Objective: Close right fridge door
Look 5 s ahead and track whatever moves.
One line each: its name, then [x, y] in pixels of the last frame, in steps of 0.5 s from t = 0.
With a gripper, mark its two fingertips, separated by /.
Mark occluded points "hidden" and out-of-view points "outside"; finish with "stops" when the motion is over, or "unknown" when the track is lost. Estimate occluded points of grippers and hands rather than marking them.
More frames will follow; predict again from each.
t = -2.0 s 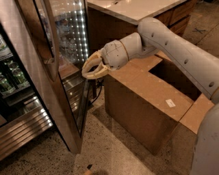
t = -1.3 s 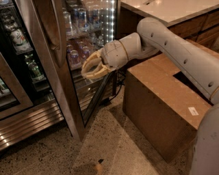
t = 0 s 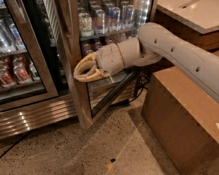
steel-framed glass fridge door: [99, 52] [103, 53] [130, 47] [131, 48] [133, 50] [132, 49] stops
robot gripper: [74, 74]/[75, 77] [90, 65]/[91, 68] [94, 61]/[95, 64] [94, 59]/[95, 62] [92, 54]/[92, 57] [92, 53]/[93, 55] [93, 51]/[94, 54] [94, 46]/[94, 48] [94, 41]/[94, 43] [94, 38]/[94, 40] [94, 39]/[94, 41]

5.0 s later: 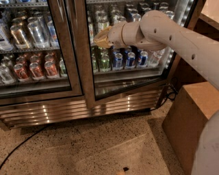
steel-framed glass fridge door: [132, 48] [132, 48] [132, 48] [136, 48] [151, 48] stops

